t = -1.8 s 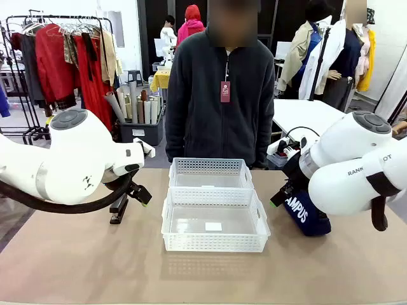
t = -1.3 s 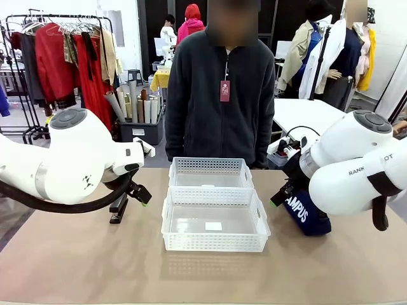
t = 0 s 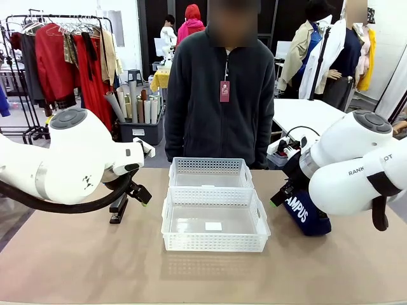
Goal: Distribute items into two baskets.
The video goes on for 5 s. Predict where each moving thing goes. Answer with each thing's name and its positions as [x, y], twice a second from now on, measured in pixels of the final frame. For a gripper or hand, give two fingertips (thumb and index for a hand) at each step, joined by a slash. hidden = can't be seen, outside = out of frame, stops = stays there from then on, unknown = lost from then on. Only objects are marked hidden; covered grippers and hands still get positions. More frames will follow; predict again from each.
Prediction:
robot's left gripper: [146, 204]/[125, 191] [146, 204]/[125, 191] [158, 205]/[138, 193] [158, 193]/[138, 182] [160, 197]/[141, 186] [160, 197]/[140, 186] [154, 205]/[136, 194] [176, 174]/[158, 177] [174, 147]/[162, 163] [174, 148]/[162, 163] [175, 132]/[166, 156]
robot's right gripper: [290, 190]/[272, 204] [290, 190]/[272, 204] [285, 195]/[267, 207] [289, 187]/[271, 195] [288, 188]/[270, 196] [289, 188]/[271, 196] [282, 188]/[265, 191] [268, 173]/[253, 164] [263, 157]/[255, 138] [264, 158]/[256, 140] [257, 145]/[255, 118]

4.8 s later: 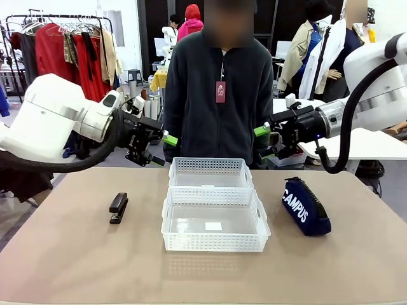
hand on the left: outside outside outside outside outside outside [163, 177]/[158, 182] [164, 177]/[160, 183] [167, 177]/[163, 183] [169, 177]/[165, 183] [171, 177]/[167, 183]
hand on the right: outside outside outside outside outside [260, 163]/[267, 168] [273, 147]/[284, 163] [276, 141]/[289, 161] [273, 141]/[287, 161] [270, 142]/[285, 161] [268, 143]/[283, 162]
robot's left gripper: [176, 144]/[165, 163] [164, 105]/[159, 134] [153, 90]/[153, 119] [151, 87]/[151, 116] stops
robot's right gripper: [260, 155]/[255, 133] [259, 126]/[261, 95] [273, 114]/[277, 83] [276, 112]/[281, 83] [277, 113]/[281, 83] [277, 113]/[281, 83] [277, 113]/[281, 83] [277, 113]/[281, 83] [277, 113]/[281, 83] [277, 115]/[278, 87] [284, 124]/[271, 103]

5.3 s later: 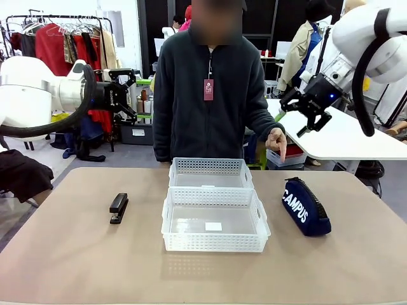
navy CAMPUS pencil case: [307, 207] [307, 207] [307, 207] [307, 207] [307, 207] [307, 207] [307, 207] [307, 204] [309, 185] [309, 151] [307, 123]
hand on the right: [268, 144]/[283, 162] [268, 144]/[284, 162] [270, 145]/[285, 163] [270, 144]/[284, 162] [270, 144]/[284, 162] [270, 145]/[285, 164] [270, 146]/[285, 164] [268, 141]/[278, 159] [261, 148]/[265, 159] [252, 169]/[256, 174] [248, 173]/[251, 179]
robot's right gripper: [297, 136]/[276, 121] [320, 161]/[293, 154] [323, 165]/[296, 159] [324, 170]/[296, 165] [327, 185]/[298, 184] [320, 193]/[292, 192] [312, 196]/[297, 195] [307, 195]/[304, 194] [311, 176]/[308, 176] [314, 139]/[311, 138] [313, 106]/[310, 106]

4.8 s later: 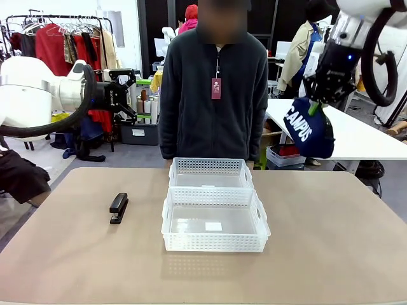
navy CAMPUS pencil case: [309, 128] [305, 114] [300, 100] [300, 100] [300, 100] [300, 100] [300, 100] [300, 100] [300, 101] [300, 107] [301, 114]
hand on the left: [174, 173]/[170, 180] [172, 174]/[168, 180] [170, 174]/[166, 180] [171, 174]/[167, 181] [172, 175]/[168, 181] [170, 175]/[166, 181] [167, 176]/[163, 182] [165, 176]/[161, 182] [167, 174]/[164, 181] [173, 171]/[169, 177] [173, 170]/[169, 177]
hand on the right: [248, 173]/[251, 179] outside outside outside [247, 169]/[251, 175] [240, 146]/[244, 158] [226, 137]/[230, 158] [226, 138]/[229, 161] [228, 136]/[231, 159] [229, 131]/[232, 153] [229, 130]/[231, 151]
robot's right gripper: [315, 118]/[311, 117] [309, 92]/[306, 91] [307, 87]/[304, 86] [307, 87]/[304, 86] [307, 87]/[304, 86] [307, 87]/[304, 86] [307, 87]/[304, 86] [307, 87]/[304, 86] [307, 87]/[304, 86] [305, 93]/[301, 92] [305, 104]/[302, 104]

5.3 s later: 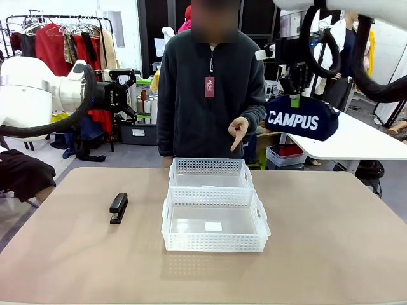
navy CAMPUS pencil case: [301, 118] [270, 118] [267, 121] [254, 130] [240, 139] [227, 149] [225, 147] [225, 149] stops
hand on the left: [174, 170]/[170, 177] [174, 170]/[170, 177] [171, 168]/[167, 175] [179, 153]/[170, 155] [187, 138]/[172, 134] [195, 123]/[175, 114] [194, 123]/[174, 116] [191, 119]/[172, 119] [190, 135]/[180, 144] [188, 147]/[186, 163] [187, 145]/[184, 161]
robot's right gripper: [299, 106]/[297, 107] [272, 106]/[270, 107] [267, 110]/[266, 111] [265, 114]/[264, 115] [244, 136]/[243, 137] [228, 139]/[227, 140] stops

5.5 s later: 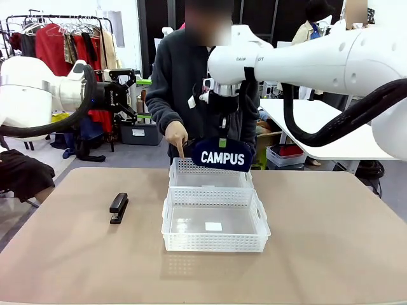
navy CAMPUS pencil case: [223, 154] [213, 164] [213, 172] [216, 177] [218, 180] stops
hand on the left: [185, 142]/[182, 159] [188, 141]/[183, 152] [189, 140]/[185, 157] [191, 140]/[186, 158] [190, 140]/[185, 158] [189, 140]/[184, 156] [182, 149]/[177, 160] [174, 157]/[170, 164] [169, 165]/[166, 170] [167, 172]/[163, 178] [165, 176]/[162, 182]
robot's right gripper: [223, 144]/[223, 145] [213, 155]/[213, 156] [213, 163]/[213, 164] [216, 169]/[216, 171] [218, 172]/[218, 174] [220, 167]/[219, 175] [221, 155]/[219, 167] [220, 149]/[216, 159] stops

